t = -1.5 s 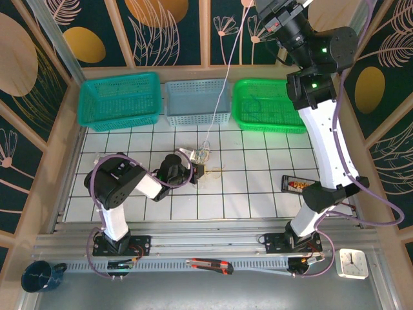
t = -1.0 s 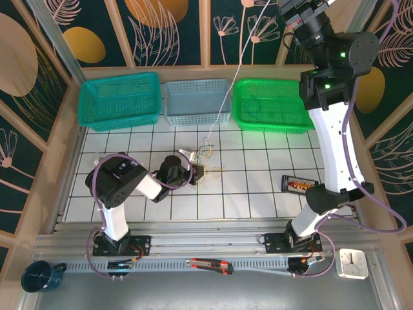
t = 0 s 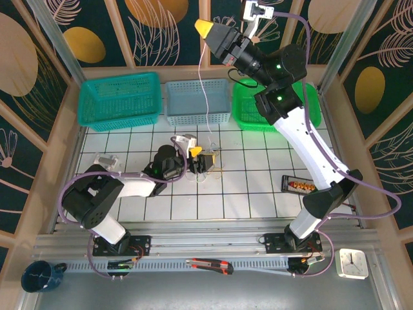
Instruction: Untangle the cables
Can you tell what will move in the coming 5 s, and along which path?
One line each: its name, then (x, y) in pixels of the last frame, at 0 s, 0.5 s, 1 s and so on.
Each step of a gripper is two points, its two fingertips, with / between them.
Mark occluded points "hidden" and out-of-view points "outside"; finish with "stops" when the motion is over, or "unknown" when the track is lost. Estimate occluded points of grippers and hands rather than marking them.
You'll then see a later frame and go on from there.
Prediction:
white cable: (207, 132) (206, 132) (205, 131) (204, 146) (202, 166) (201, 179) (199, 181) (199, 180) (198, 178) (197, 176) (199, 175)
yellow cable: (209, 160) (208, 160) (207, 161) (206, 164) (206, 168) stops
blue cable: (212, 153) (209, 157) (206, 161) (205, 164) (204, 168) (204, 171) stops
robot's left gripper: (202, 149)/(214, 155) (207, 144)/(214, 148) (209, 152)/(209, 152) (202, 167)/(205, 168) (203, 166)/(205, 166) (203, 163)/(205, 164) (205, 160)/(206, 161) (206, 160)/(207, 161) (206, 161)/(207, 161) (206, 161)/(207, 161) (205, 164)/(208, 165)
robot's right gripper: (197, 24)/(197, 24) (185, 34)/(185, 34) outside outside (256, 24)/(256, 24) (221, 134)/(226, 135) (207, 166)/(213, 163) (204, 177)/(211, 173) (205, 175)/(212, 171) (208, 170)/(208, 170) (205, 158)/(205, 158)

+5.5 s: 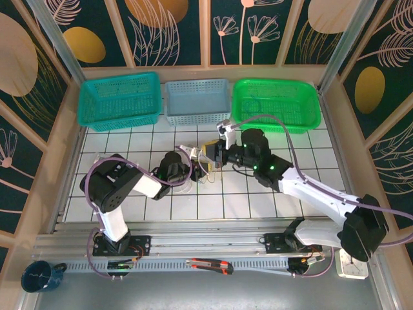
white cable: (199, 172) (200, 185) (200, 185) (199, 185) (199, 185) (199, 179) (198, 173) (198, 167) (203, 160) (207, 151) (208, 151)
yellow cable: (205, 168) (205, 176) (205, 177) (205, 177) (205, 177) (206, 174) (206, 169) (204, 161) (207, 154) (211, 146) (214, 144)
blue cable: (202, 169) (200, 174) (200, 175) (200, 175) (200, 175) (202, 173) (203, 168) (201, 162) (204, 155) (206, 148) (208, 148)
robot's left gripper: (206, 164)/(209, 165) (204, 169)/(207, 170) (203, 170)/(207, 171) (204, 168)/(208, 169) (203, 167)/(207, 168) (199, 167)/(209, 170) (200, 168)/(209, 170) (205, 170)/(206, 170) (206, 169)/(206, 169) (206, 170)/(206, 170) (205, 173)/(205, 173)
robot's right gripper: (203, 147)/(203, 146) (201, 125)/(201, 125) (207, 165)/(215, 161) (201, 181)/(208, 177) (202, 180)/(202, 180) (202, 165)/(203, 165) (204, 159)/(204, 159) (204, 150)/(204, 150) (215, 130)/(215, 130) (225, 112)/(225, 112) (224, 117)/(224, 117)

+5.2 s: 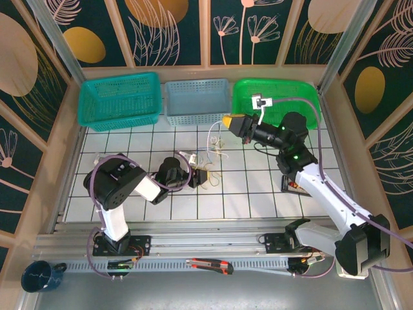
white cable: (208, 154) (208, 162) (206, 168) (202, 173) stops
yellow cable: (215, 145) (217, 153) (215, 159) (210, 164) stops
blue cable: (208, 150) (214, 156) (214, 161) (210, 163) stops
robot's left gripper: (203, 171)/(208, 173) (201, 166)/(211, 170) (183, 153)/(198, 155) (176, 161)/(191, 161) (178, 169)/(189, 168) (183, 172)/(191, 171) (186, 173)/(193, 172) (191, 168)/(192, 168) (186, 168)/(194, 168) stops
robot's right gripper: (224, 119)/(224, 119) (223, 123)/(223, 123) (221, 141)/(221, 141) (216, 158)/(216, 158) (220, 159)/(220, 159) (221, 160)/(221, 160) stops

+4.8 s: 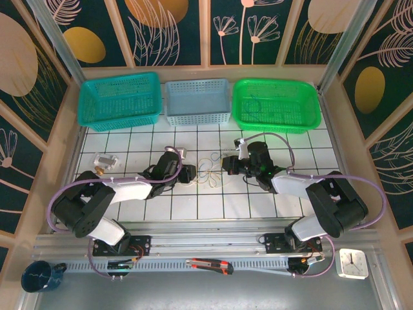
yellow cable: (212, 178) (212, 178) (212, 178) (212, 177) (213, 177) (213, 177) (216, 172) stops
yellow cable: (209, 165) (209, 165) (210, 167) (210, 163) (208, 155) (209, 120) (172, 102) (159, 95) (147, 94) (136, 97) (134, 101)
robot's left gripper: (187, 169)/(194, 169) (187, 170)/(192, 170) (189, 167)/(189, 167) (190, 144)/(190, 144) (189, 117)/(189, 117) (190, 99)/(190, 99) (155, 70)/(155, 70) (148, 56)/(148, 56) (149, 45)/(149, 45) (111, 52)/(111, 52) (103, 85)/(124, 78)
robot's right gripper: (221, 162)/(221, 162) (221, 161)/(221, 161) (221, 161)/(221, 161) (221, 161)/(222, 161) (222, 163)/(222, 163) (219, 158)/(227, 157) (220, 149)/(229, 147) (224, 144)/(234, 143) stops

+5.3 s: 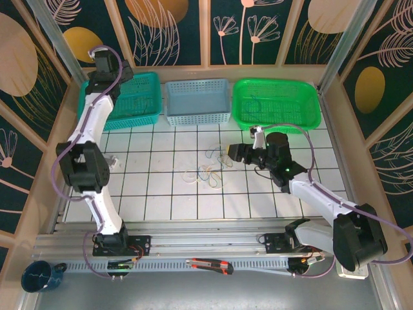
white cable: (199, 176) (199, 176) (199, 176) (199, 176) (199, 175) (200, 174) (200, 169) (201, 164) (201, 163) (201, 166) (201, 167)
robot's left gripper: (99, 76)/(122, 67) (141, 111)/(160, 104) (168, 153)/(184, 146) (163, 152)/(178, 143) (163, 152)/(178, 143) (163, 152)/(178, 143) (163, 151)/(178, 142) (168, 150)/(182, 142) (181, 143)/(191, 139) (192, 144)/(198, 142) (195, 147)/(200, 146)
robot's right gripper: (227, 148)/(236, 148) (218, 159)/(226, 159) (213, 161)/(217, 160) (198, 162)/(202, 161) (201, 165)/(207, 164) (205, 169)/(212, 167) (207, 165)/(207, 165) (205, 151)/(205, 151) stops

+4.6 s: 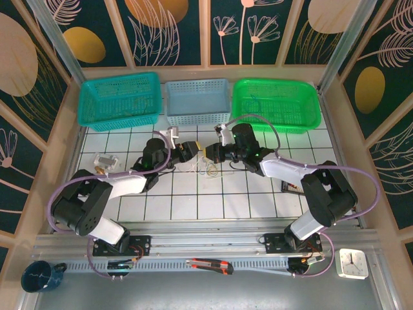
white cable: (201, 167) (201, 167) (201, 167) (202, 166) (199, 169) (196, 171) stops
yellow cable: (211, 168) (211, 168) (211, 168) (210, 167) (207, 163) (203, 159) (201, 155) (203, 153) stops
robot's left gripper: (193, 145)/(199, 144) (196, 147)/(200, 147) (196, 149)/(201, 148) (197, 150)/(201, 149) (200, 150)/(201, 150) (202, 145)/(202, 145) (203, 130)/(203, 130) (202, 126)/(202, 126) stops
robot's right gripper: (204, 151)/(204, 151) (204, 151)/(204, 151) (205, 152)/(205, 152) (205, 151)/(205, 151) (205, 151)/(205, 151) (203, 152)/(208, 152) (205, 159)/(209, 159) (210, 157)/(216, 157) (213, 151)/(221, 149) (204, 143)/(213, 139) (200, 134)/(203, 134)

